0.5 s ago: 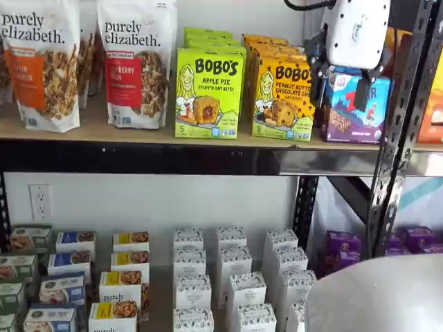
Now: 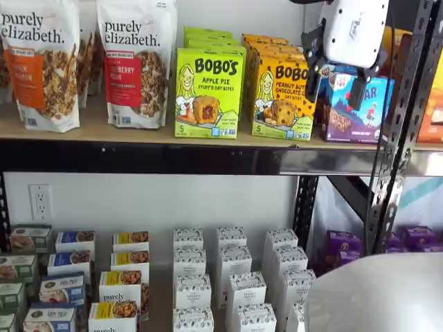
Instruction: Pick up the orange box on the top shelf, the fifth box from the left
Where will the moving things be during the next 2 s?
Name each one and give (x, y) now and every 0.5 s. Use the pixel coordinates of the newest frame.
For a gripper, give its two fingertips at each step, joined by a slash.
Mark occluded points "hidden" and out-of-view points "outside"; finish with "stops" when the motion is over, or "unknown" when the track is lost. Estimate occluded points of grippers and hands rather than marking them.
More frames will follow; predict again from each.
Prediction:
robot gripper: (310, 101)/(354, 108) (307, 95)/(352, 102) (298, 77)/(341, 82) (291, 63)/(333, 66) (285, 51)/(328, 55)

